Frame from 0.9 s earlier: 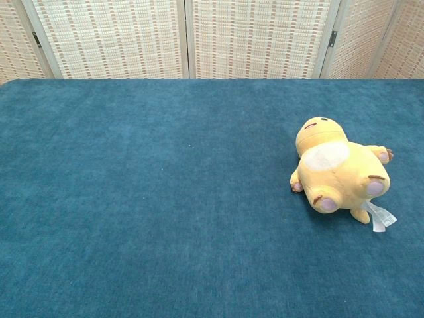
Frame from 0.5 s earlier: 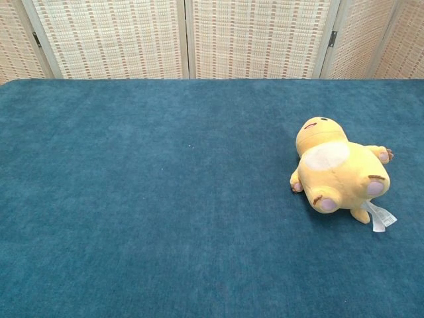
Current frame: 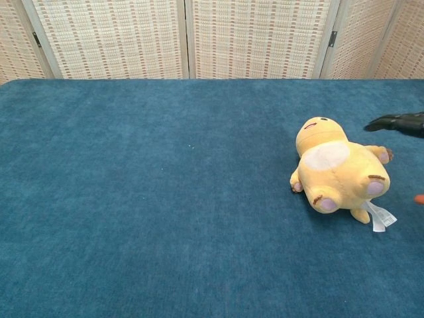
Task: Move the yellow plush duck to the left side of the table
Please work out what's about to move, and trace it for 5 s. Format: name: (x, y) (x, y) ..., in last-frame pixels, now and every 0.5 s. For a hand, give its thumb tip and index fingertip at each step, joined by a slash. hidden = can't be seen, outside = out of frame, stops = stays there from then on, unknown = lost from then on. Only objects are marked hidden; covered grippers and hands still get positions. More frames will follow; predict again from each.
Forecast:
yellow plush duck: (339, 168) (326, 165) (270, 156) (168, 203) (159, 213) (169, 213) (170, 213) (170, 213) (163, 212) (126, 196) (50, 185)
right robot hand: (415, 199)/(365, 129) (336, 191)/(304, 144) (280, 182)/(249, 134) (188, 228)/(144, 186) (179, 245)/(127, 184) (269, 247)/(204, 164) outside outside outside outside outside
left robot hand: outside outside outside outside outside outside outside (125, 247)/(185, 160) (150, 239)/(190, 185) (127, 224)/(161, 184) (43, 218)/(79, 175)

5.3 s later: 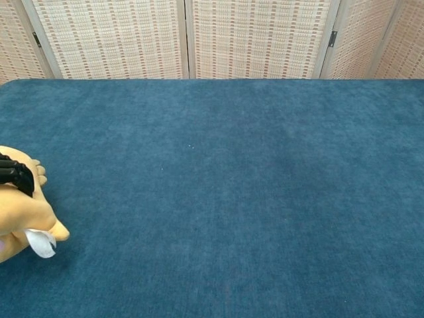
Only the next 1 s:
yellow plush duck: (9, 204) (8, 216) (16, 215)
left robot hand: (0, 233)/(32, 197) (1, 246)/(51, 166) (0, 233)/(44, 149)

